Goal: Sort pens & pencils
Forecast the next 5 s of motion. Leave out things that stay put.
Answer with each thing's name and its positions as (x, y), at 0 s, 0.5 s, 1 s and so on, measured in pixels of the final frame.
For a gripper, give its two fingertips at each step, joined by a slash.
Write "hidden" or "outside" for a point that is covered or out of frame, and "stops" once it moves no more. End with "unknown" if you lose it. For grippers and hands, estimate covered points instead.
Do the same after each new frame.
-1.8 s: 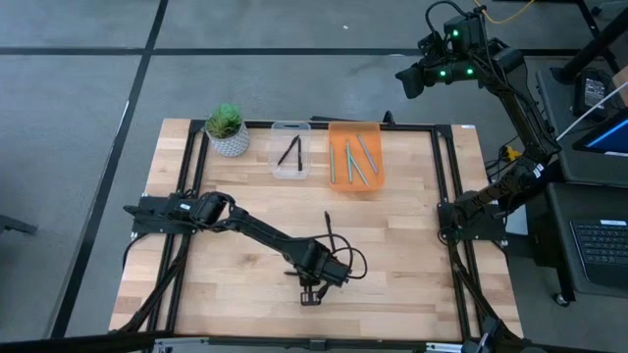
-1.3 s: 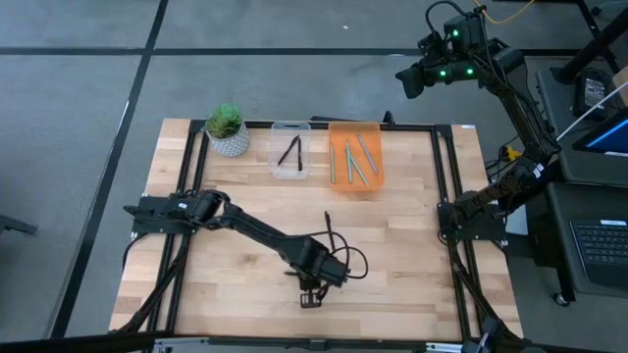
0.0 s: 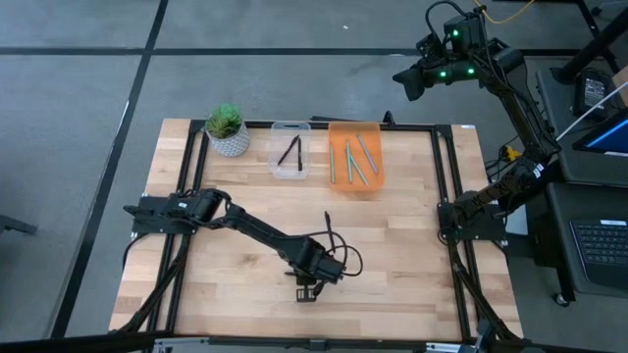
black pen: (307, 277) (307, 277) (307, 275) (307, 273) (310, 258) (313, 230) (310, 187) (298, 153) (290, 140) (292, 145) (292, 149)
robot's left gripper: (308, 273)/(308, 278) (308, 274)/(308, 277) (308, 276)/(308, 277) (308, 273)/(308, 274) (311, 264)/(312, 265) (314, 229)/(315, 230) (314, 192)/(315, 192) (297, 151)/(298, 151) (292, 132)/(292, 132) (293, 141)/(293, 141) (293, 140)/(295, 141)
robot's right gripper: (393, 78)/(394, 77) (393, 78)/(394, 77) (393, 78)/(394, 77) (393, 78)/(394, 77) (393, 78)/(394, 77) (398, 69)/(399, 68) (404, 65)/(405, 64) stops

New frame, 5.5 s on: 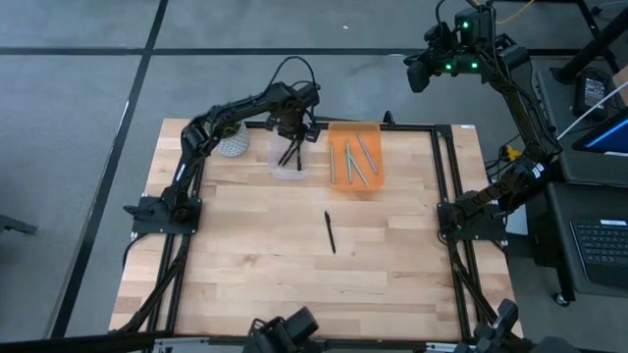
robot's left gripper: (295, 140)/(300, 141) (307, 170)/(312, 172) (313, 210)/(317, 213) (320, 222)/(323, 226) (327, 227)/(324, 232) (329, 230)/(325, 234) (334, 235)/(329, 238) stops
robot's right gripper: (404, 61)/(406, 59) (404, 59)/(405, 57) (403, 83)/(405, 82) (398, 100)/(399, 99) (397, 102)/(398, 100) (397, 101)/(398, 100) (396, 99)/(397, 98) (394, 97)/(395, 96) stops

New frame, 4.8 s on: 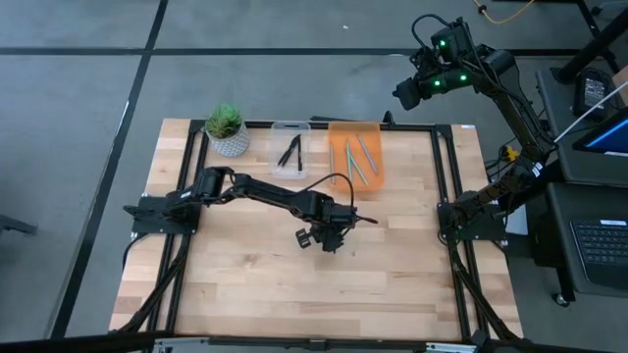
black pen: (330, 231) (330, 231) (330, 231) (330, 231) (329, 231) (327, 231) (324, 230) (319, 229) (319, 219) (317, 198) (309, 174)
robot's left gripper: (334, 235)/(330, 237) (334, 236)/(329, 238) (336, 237)/(331, 239) (335, 238)/(331, 240) (335, 238)/(330, 240) (330, 240)/(330, 240) (324, 237)/(323, 238) (322, 237)/(322, 237) (324, 227)/(324, 228) (328, 195)/(328, 196) (321, 153)/(322, 154)
robot's right gripper: (393, 94)/(394, 93) (393, 94)/(394, 93) (392, 94)/(394, 93) (392, 94)/(394, 94) (392, 95)/(393, 94) (391, 93)/(392, 92) (390, 91)/(391, 90) (392, 87)/(394, 87) (403, 74)/(405, 74) stops

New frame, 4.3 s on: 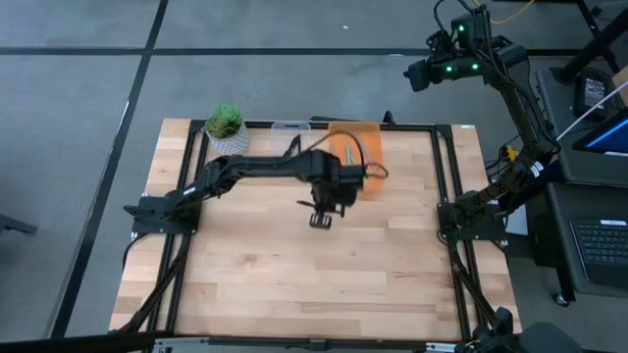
black pen: (320, 208) (312, 184) (304, 160) (297, 140) (295, 143) (293, 147) stops
robot's left gripper: (329, 212)/(329, 212) (325, 170)/(325, 171) (314, 141)/(314, 142) (299, 137)/(300, 137) (301, 134)/(301, 134) (300, 137)/(301, 137) (300, 134)/(300, 134) (300, 141)/(304, 143) (297, 128)/(301, 130) (285, 133)/(286, 134) (292, 153)/(292, 153)
robot's right gripper: (404, 74)/(406, 73) (404, 73)/(406, 72) (404, 75)/(406, 74) (405, 77)/(406, 75) (405, 79)/(407, 78) (406, 81)/(407, 80) (406, 82)/(407, 80) (406, 82)/(407, 80) (406, 81)/(407, 80) (398, 87)/(399, 85) (393, 132)/(392, 130)

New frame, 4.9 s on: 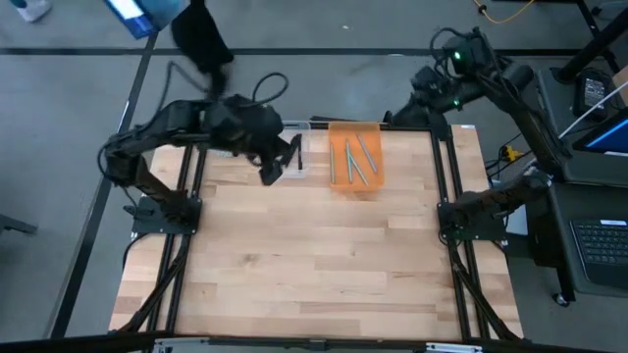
robot's left gripper: (292, 148)/(293, 149) (297, 192)/(297, 193) (268, 208)/(268, 210) (247, 202)/(247, 204) (236, 198)/(236, 198) (229, 191)/(229, 192) (230, 183)/(230, 184) (233, 184)/(233, 185) (241, 187)/(241, 187) (238, 170)/(238, 171) (234, 153)/(235, 154)
robot's right gripper: (389, 119)/(389, 117) (403, 190)/(401, 187) (437, 231)/(434, 228) (478, 216)/(475, 213) (475, 234)/(472, 232) (479, 233)/(476, 231) (460, 215)/(459, 212) (431, 216)/(430, 213) (401, 218)/(400, 216) (395, 210)/(395, 208) (394, 191)/(394, 188)

